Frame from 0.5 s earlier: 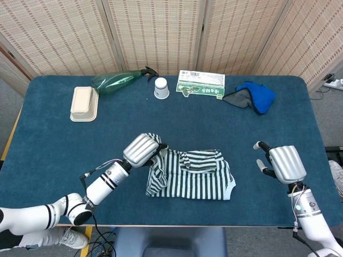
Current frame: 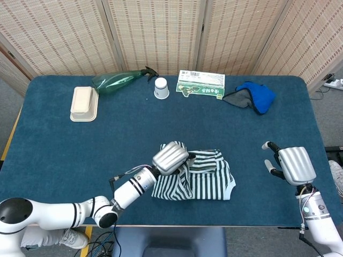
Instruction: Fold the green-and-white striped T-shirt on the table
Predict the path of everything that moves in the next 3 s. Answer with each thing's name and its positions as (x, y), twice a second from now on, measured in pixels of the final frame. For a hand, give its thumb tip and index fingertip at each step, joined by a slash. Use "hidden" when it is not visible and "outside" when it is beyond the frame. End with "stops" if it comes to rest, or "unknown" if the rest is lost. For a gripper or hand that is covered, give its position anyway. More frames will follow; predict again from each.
left robot hand: (183, 169)/(195, 156) (200, 169)/(209, 158) (215, 169)/(222, 160) (217, 172)/(231, 146) (195, 160)/(207, 127) (151, 149)/(159, 114) (103, 154)/(105, 119)
right robot hand: (266, 161)/(263, 148) (269, 160)/(267, 147) (272, 159)/(270, 146) (273, 159)/(270, 146) (272, 158)/(269, 145) (271, 158)/(268, 145) (273, 162)/(268, 145)

